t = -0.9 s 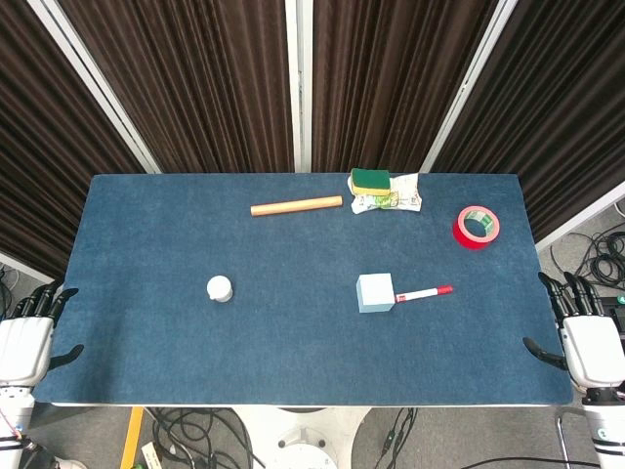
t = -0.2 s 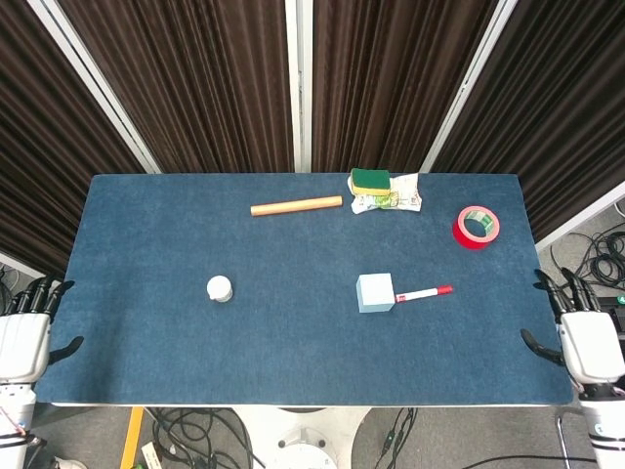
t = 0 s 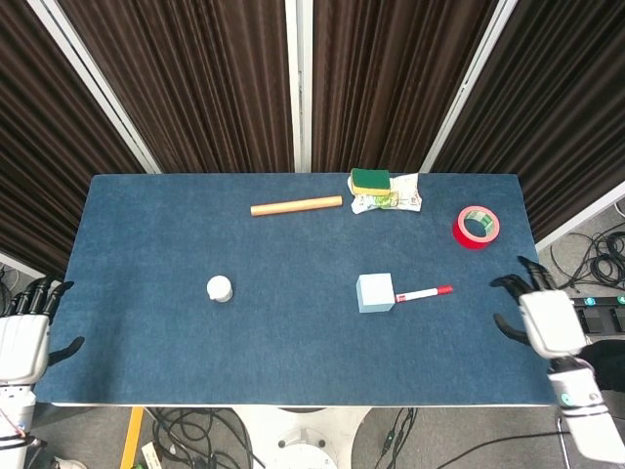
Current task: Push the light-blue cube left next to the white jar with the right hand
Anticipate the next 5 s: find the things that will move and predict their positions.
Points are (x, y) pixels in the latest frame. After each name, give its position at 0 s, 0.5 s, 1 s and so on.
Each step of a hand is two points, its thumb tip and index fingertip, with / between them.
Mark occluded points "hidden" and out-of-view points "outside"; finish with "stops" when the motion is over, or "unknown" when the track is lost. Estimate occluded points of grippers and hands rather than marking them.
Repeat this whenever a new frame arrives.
light-blue cube: (375, 293) (375, 293) (375, 293) (375, 293) (370, 293) (355, 292) (324, 291) (319, 291) (293, 289) (268, 292) (257, 293)
red and white marker: (424, 293) (424, 293) (424, 293) (424, 293) (418, 292) (401, 290) (368, 293) (364, 290) (340, 282) (314, 286) (306, 284)
left robot hand: (84, 338)/(73, 282) (83, 343)/(71, 287) (82, 345)/(71, 290) (83, 345)/(72, 290) (82, 346)/(71, 290) (83, 345)/(72, 289) (79, 349)/(66, 294) (80, 348)/(67, 292) (76, 350)/(63, 295) (75, 351)/(62, 295) (72, 352)/(58, 298)
right robot hand: (494, 315)/(490, 283) (452, 306)/(444, 280) (429, 302)/(420, 280) (428, 300)/(421, 281) (422, 296)/(416, 281) (405, 295)/(398, 279) (373, 297)/(367, 280) (371, 294)/(364, 278) (346, 287)/(339, 271) (321, 289)/(312, 273) (312, 288)/(305, 272)

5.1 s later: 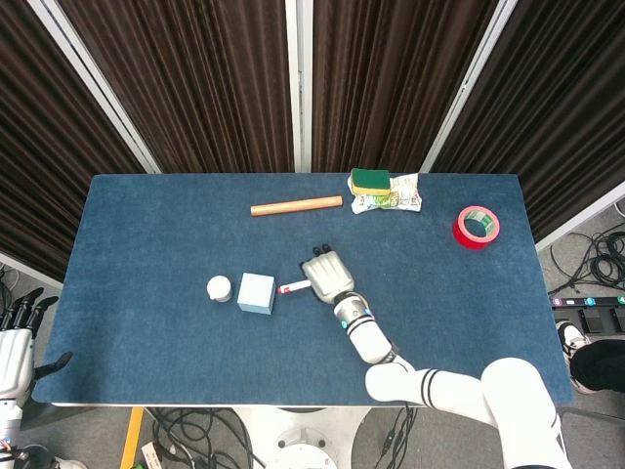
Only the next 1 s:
red and white marker: (306, 283) (385, 284) (391, 284)
right robot hand: (312, 287)/(305, 272) (392, 289)/(385, 273) (405, 297)/(388, 261)

